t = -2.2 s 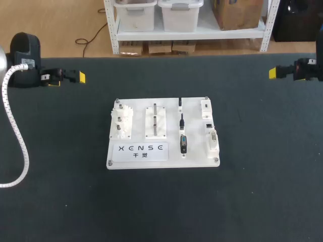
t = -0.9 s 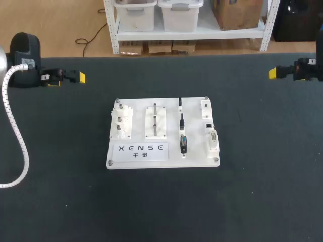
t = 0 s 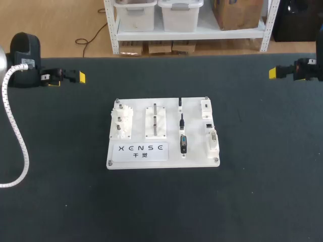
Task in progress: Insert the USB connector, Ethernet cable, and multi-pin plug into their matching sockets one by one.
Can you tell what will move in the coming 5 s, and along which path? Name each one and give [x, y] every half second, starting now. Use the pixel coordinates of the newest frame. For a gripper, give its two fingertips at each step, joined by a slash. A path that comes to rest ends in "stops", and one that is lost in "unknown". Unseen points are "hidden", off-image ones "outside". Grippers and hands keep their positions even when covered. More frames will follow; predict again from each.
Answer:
robot's right gripper: [271, 76]/[294, 77] [270, 75]/[293, 77] [226, 72]/[251, 73] [186, 90]/[214, 88] [174, 95]/[202, 92] [175, 95]/[203, 93] [171, 95]/[199, 93] [169, 95]/[196, 94] [169, 99]/[194, 97] [177, 104]/[189, 103] [178, 103]/[184, 103]

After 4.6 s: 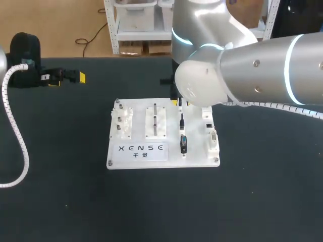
small black USB connector: [180, 102] [180, 102] [180, 101] [183, 96] [200, 94] [205, 96] [207, 98] [208, 100] stops
robot's right gripper: [177, 104]/[188, 104] [178, 102]/[183, 102] [179, 101]/[182, 101] [181, 96]/[184, 96] [199, 93]/[202, 93] [208, 98]/[211, 99] stops

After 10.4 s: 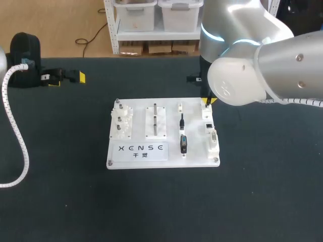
robot's right gripper: [208, 102]/[211, 102] [208, 102]/[210, 102] [207, 102]/[210, 102] [207, 102]/[210, 102] [208, 104]/[210, 104] [208, 105]/[211, 105] [196, 96]/[214, 96] [177, 104]/[207, 103] [173, 118]/[203, 116] [171, 123]/[201, 121] [171, 122]/[200, 121]

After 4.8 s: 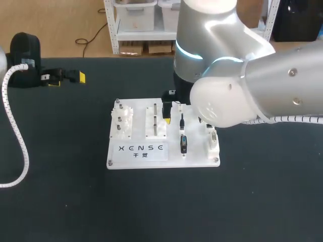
robot's right gripper: [171, 122]/[200, 121] [171, 122]/[200, 122] [171, 124]/[198, 124] [182, 124]/[188, 124] [181, 122]/[186, 122] [188, 113]/[188, 113] [186, 117]/[194, 118] [172, 112]/[200, 114] [172, 121]/[203, 122] [178, 123]/[194, 124] [183, 124]/[187, 124]

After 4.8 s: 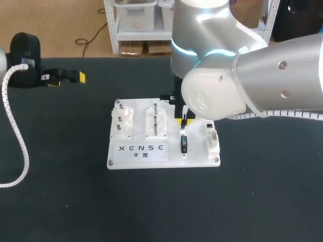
black Ethernet plug: [184, 122] [184, 122] [184, 121] [185, 119] [195, 117] [206, 116] [211, 118] stops
robot's right gripper: [183, 123]/[188, 124] [183, 125]/[188, 125] [183, 124]/[187, 124] [184, 121]/[189, 121] [188, 117]/[193, 117] [206, 118]/[210, 118] [210, 119]/[214, 120] stops

